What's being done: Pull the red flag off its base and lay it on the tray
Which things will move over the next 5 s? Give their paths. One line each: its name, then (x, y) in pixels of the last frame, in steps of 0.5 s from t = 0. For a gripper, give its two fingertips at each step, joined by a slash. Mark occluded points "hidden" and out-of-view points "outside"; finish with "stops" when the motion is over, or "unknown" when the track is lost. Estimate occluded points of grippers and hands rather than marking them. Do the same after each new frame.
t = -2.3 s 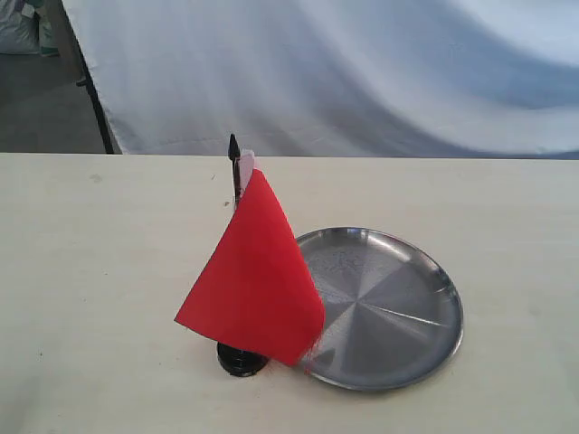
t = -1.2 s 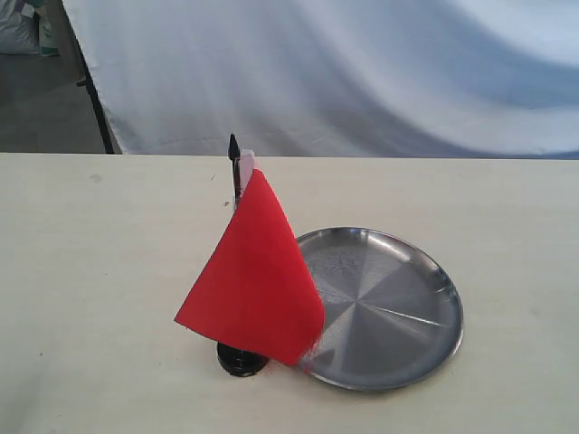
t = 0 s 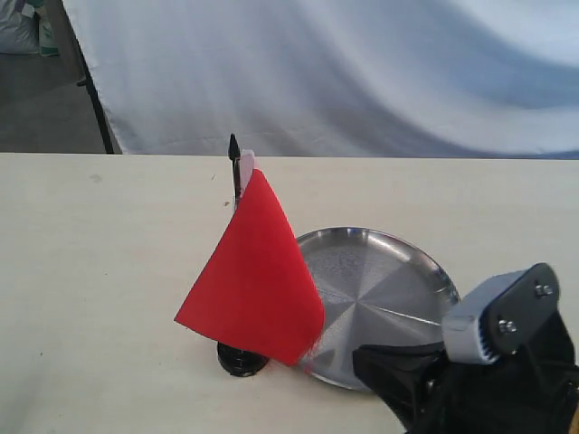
red flag on black pole: (252, 269) (251, 267) (250, 266) (248, 264) (242, 260) (251, 251) (256, 248) (266, 224) (309, 207) (349, 232) (345, 254)
robot's right gripper: (370, 351)/(370, 351) (308, 352)/(308, 352) (231, 322)/(232, 321) (194, 304)/(231, 279) (199, 330)/(241, 300) (222, 312)/(248, 296) (231, 306)/(235, 303) (229, 275)/(234, 272) (273, 249)/(278, 249) (323, 284)/(328, 284) (331, 322)/(336, 321)

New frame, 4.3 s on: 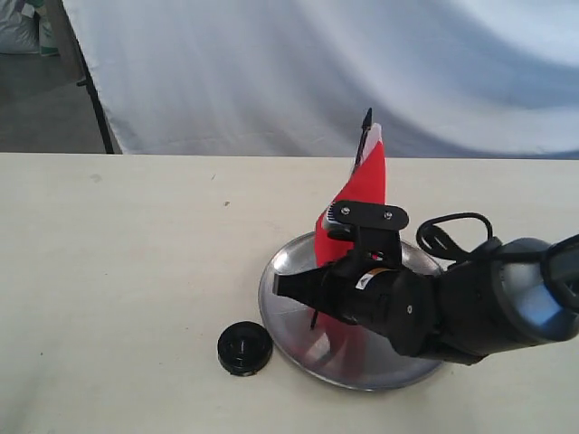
red flag on black pole: (350, 222) (347, 245) (343, 268) (340, 291) stops
robot's right gripper: (310, 275)/(314, 275) (331, 314)/(335, 314) (325, 328)/(342, 324) (310, 341)/(357, 327) (294, 267)/(341, 256) (345, 177)/(345, 177) (543, 231)/(544, 231) (562, 307)/(562, 307) (562, 306)/(562, 306) (555, 310)/(555, 309) (547, 318)/(547, 317)

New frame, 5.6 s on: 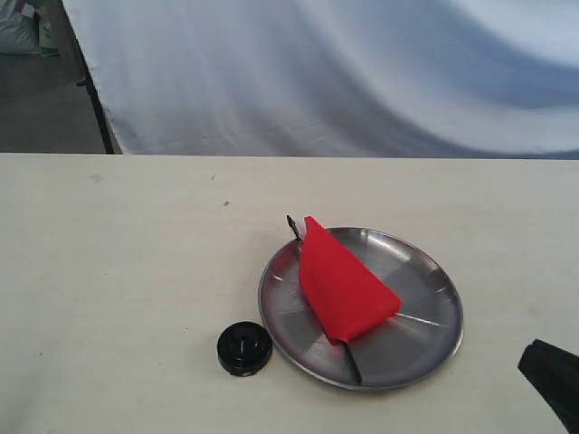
robot's right gripper: (550, 327)/(550, 327) (566, 389)/(566, 388) (564, 391)/(564, 391) (564, 392)/(564, 392) outside outside outside stops

